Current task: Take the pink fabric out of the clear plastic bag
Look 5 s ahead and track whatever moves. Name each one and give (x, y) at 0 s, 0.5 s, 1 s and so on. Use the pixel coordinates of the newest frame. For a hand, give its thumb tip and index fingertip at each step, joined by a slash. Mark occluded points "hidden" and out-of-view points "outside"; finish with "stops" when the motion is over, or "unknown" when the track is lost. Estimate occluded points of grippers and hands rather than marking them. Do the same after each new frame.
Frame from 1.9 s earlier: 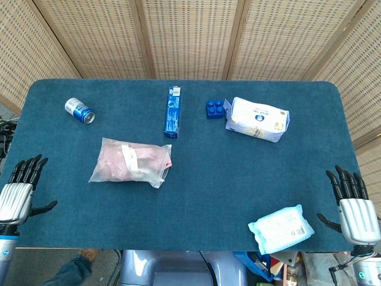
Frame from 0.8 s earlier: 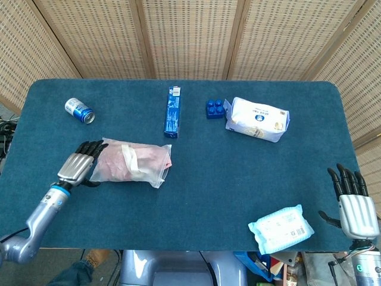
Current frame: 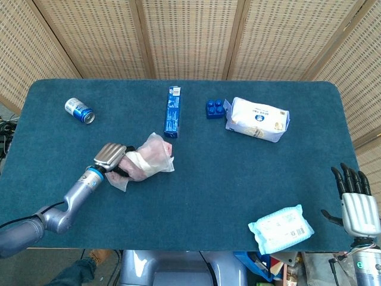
clear plastic bag: (142, 161) (145, 154) (167, 159) (183, 154) (197, 155) (204, 155) (208, 156) (211, 157) (213, 156) stops
pink fabric: (145, 160) (146, 154) (169, 159) (185, 154) (199, 154) (206, 155) (212, 156) (213, 157) (214, 157) (214, 158) (212, 159)
left robot hand: (128, 175)/(135, 149) (128, 171)/(134, 144) (147, 175)/(155, 147) (160, 168)/(171, 139) (172, 168)/(184, 140) (180, 169)/(192, 141) (186, 170)/(198, 142) (189, 169)/(202, 142) (191, 169)/(204, 142) stops
right robot hand: (322, 210)/(332, 167) (312, 208)/(319, 164) (291, 191)/(293, 150) (277, 176)/(275, 140) (263, 170)/(261, 137) (243, 169)/(239, 137) (236, 171)/(233, 132) (237, 172)/(233, 134) (239, 170)/(235, 137) (239, 169)/(234, 141) (236, 168)/(230, 146)

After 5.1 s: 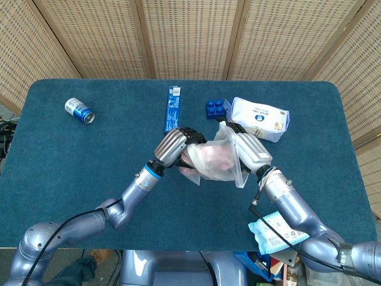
clear plastic bag: (215, 159) (214, 159) (210, 161) (190, 174) (185, 189) (196, 198) (198, 198) (199, 198) (202, 197) stops
pink fabric: (212, 160) (211, 160) (208, 160) (190, 172) (185, 189) (194, 198) (196, 198) (198, 198) (200, 197) stops
left robot hand: (193, 167)/(206, 142) (192, 168)/(205, 142) (184, 172)/(206, 126) (161, 177)/(175, 133) (142, 179)/(151, 142) (140, 186)/(155, 154) (156, 192)/(171, 173) (162, 190)/(173, 175) (168, 187)/(177, 176) (171, 186)/(178, 178) (173, 187)/(179, 180)
right robot hand: (235, 167)/(230, 147) (234, 168)/(229, 148) (234, 173)/(227, 153) (214, 192)/(211, 171) (206, 199)/(202, 180) (215, 198)/(209, 184) (219, 197)/(213, 182) (221, 196)/(215, 181) (224, 194)/(218, 180) stops

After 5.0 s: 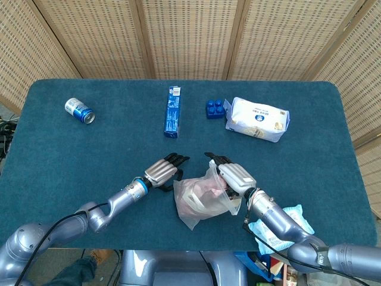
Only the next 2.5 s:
clear plastic bag: (205, 196) (203, 194) (189, 184) (154, 174) (110, 163) (91, 154)
pink fabric: (202, 196) (201, 195) (198, 185) (203, 182) (211, 179) (218, 176)
left robot hand: (173, 187)/(179, 180) (172, 185)/(177, 178) (154, 171)/(158, 166) (115, 157)/(117, 152) (69, 145)/(70, 140) (48, 141)/(48, 135)
right robot hand: (226, 193)/(220, 179) (225, 192)/(219, 178) (223, 193)/(217, 168) (236, 185)/(229, 162) (252, 175)/(248, 152) (263, 169)/(260, 147)

